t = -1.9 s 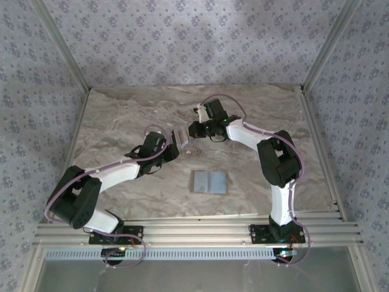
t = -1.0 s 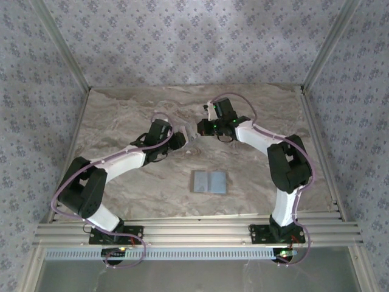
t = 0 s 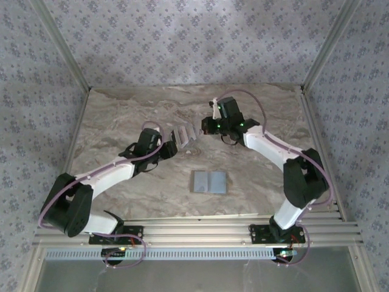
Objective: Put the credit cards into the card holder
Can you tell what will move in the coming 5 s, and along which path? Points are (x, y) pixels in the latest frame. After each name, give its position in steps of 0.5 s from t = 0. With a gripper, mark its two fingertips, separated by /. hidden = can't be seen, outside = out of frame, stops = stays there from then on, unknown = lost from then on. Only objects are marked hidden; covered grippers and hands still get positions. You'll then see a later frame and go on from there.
pale patterned credit card: (198, 128) (210, 156) (213, 170) (210, 177) (208, 181) (206, 182) (209, 182) (214, 182) (211, 182) (210, 181) (208, 181)
robot's left gripper: (167, 150)/(175, 147) (182, 163)/(190, 162) (190, 171)/(198, 171) (191, 173)/(198, 173) (191, 172)/(199, 173) (192, 172)/(199, 173) (191, 172)/(199, 173) (190, 178)/(198, 179) (191, 178)/(195, 179) (195, 174)/(198, 175) (190, 171)/(193, 172)
robot's right gripper: (202, 125)/(203, 125) (218, 155)/(218, 155) (217, 172)/(218, 172) (216, 178)/(216, 178) (215, 180)/(215, 180) (211, 181)/(214, 181) (215, 180)/(215, 180) (217, 182)/(217, 182) (215, 182)/(216, 182) (216, 183)/(216, 183) (210, 182)/(211, 182)

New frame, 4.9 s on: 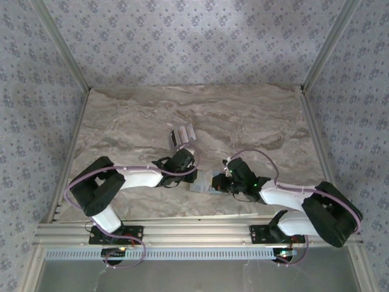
blue open card holder: (205, 182) (201, 179) (199, 178) stops
pale patterned credit card: (208, 181) (205, 181) (203, 181) (200, 181) (197, 180) (193, 178) (191, 179) stops
robot's left gripper: (191, 172)/(194, 173) (184, 171)/(187, 171) (184, 171)/(187, 171) (184, 171)/(187, 171) (184, 170)/(187, 171) (184, 171)/(187, 171) (177, 175)/(181, 175) (177, 179)/(180, 179) stops
robot's right gripper: (212, 183)/(212, 183) (207, 181)/(207, 181) (207, 184)/(207, 184) (204, 181)/(204, 181) (201, 179)/(201, 179) (197, 180)/(197, 180) (194, 180)/(199, 180) (197, 181)/(200, 181) (197, 181)/(198, 181) (194, 182)/(196, 182) (199, 179)/(204, 178)

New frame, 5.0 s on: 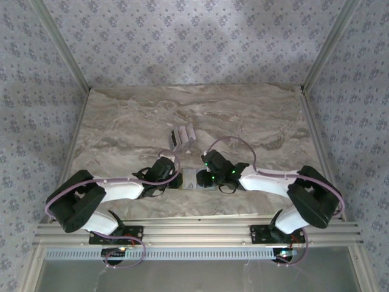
robot's left gripper: (178, 178)/(181, 178) (178, 178)/(181, 178) (178, 178)/(181, 178) (178, 179)/(181, 179) (179, 179)/(182, 179) (179, 179)/(182, 178) (176, 180)/(180, 179) (165, 180)/(172, 180) (160, 179)/(169, 178) (158, 174)/(168, 172) (156, 170)/(166, 167)
robot's right gripper: (199, 179)/(204, 178) (205, 173)/(211, 171) (205, 174)/(212, 172) (206, 171)/(207, 171) (203, 171)/(203, 171) (188, 171)/(191, 170) (184, 170)/(192, 169) (197, 167)/(205, 166) (193, 138)/(203, 138) (188, 134)/(197, 134) (187, 136)/(194, 135)

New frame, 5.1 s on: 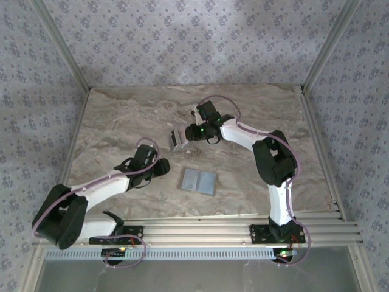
robot's left gripper: (157, 168)/(167, 165) (159, 164)/(168, 160) (159, 163)/(168, 159) (159, 160)/(168, 156) (161, 158)/(170, 154) (162, 158)/(170, 154) (161, 155)/(170, 152) (159, 152)/(166, 147) (163, 150)/(170, 146) stops
robot's right gripper: (187, 136)/(194, 135) (185, 133)/(193, 132) (185, 132)/(193, 131) (185, 131)/(193, 130) (183, 131)/(189, 131) (177, 133)/(184, 132) (177, 135)/(184, 134) (177, 135)/(183, 135) (178, 136)/(183, 136) (180, 135)/(182, 135) (186, 133)/(186, 133)

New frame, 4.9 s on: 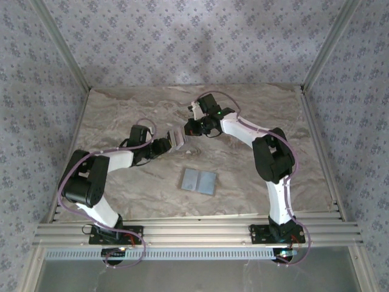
pale patterned credit card: (182, 133) (187, 131) (191, 128) (203, 151) (207, 165) (206, 173) (205, 181) stops
robot's left gripper: (164, 150)/(170, 145) (165, 150)/(171, 146) (162, 145)/(170, 142) (171, 161)/(181, 160) (176, 176)/(187, 178) (179, 175)/(189, 177) stops
robot's right gripper: (185, 133)/(185, 133) (191, 130)/(191, 130) (196, 126)/(197, 126) (205, 136)/(205, 136) (210, 173)/(210, 173) (210, 179)/(210, 179) stops

